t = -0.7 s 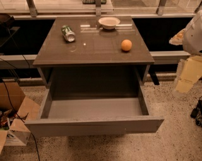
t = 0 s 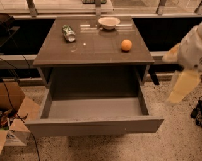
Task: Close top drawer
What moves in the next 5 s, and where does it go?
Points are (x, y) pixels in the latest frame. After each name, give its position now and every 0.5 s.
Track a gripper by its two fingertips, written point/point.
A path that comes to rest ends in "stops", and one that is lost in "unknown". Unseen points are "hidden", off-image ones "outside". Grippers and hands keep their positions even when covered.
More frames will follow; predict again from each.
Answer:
gray drawer: (95, 97) (95, 97) (95, 97) (95, 97) (95, 97) (95, 96) (95, 89) (95, 84) (94, 82) (94, 79) (95, 75)
yellow robot gripper: (163, 59)/(169, 104) (151, 93)/(153, 112) (146, 107)/(146, 110) (137, 123)/(138, 126) (131, 130)/(133, 133) (128, 131)/(129, 134) (127, 128)/(129, 131) (125, 123)/(127, 126) (122, 115)/(123, 117) (119, 105)/(119, 107) (119, 101)/(120, 104)

